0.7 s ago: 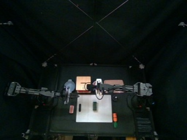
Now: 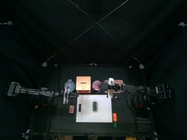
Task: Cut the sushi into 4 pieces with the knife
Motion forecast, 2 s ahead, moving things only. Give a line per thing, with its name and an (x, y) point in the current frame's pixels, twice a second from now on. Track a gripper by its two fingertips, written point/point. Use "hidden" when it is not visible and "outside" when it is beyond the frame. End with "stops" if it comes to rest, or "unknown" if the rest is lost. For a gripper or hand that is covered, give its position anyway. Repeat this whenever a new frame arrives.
red knife: (96, 88) (97, 93) (98, 95) stops
left gripper: (79, 96)/(79, 95) (83, 98)/(83, 92) (89, 99)/(88, 92) (90, 98)/(90, 93) (91, 98)/(91, 94)
right gripper: (99, 87)/(99, 88) (102, 93)/(102, 94) (103, 94)/(103, 95) stops

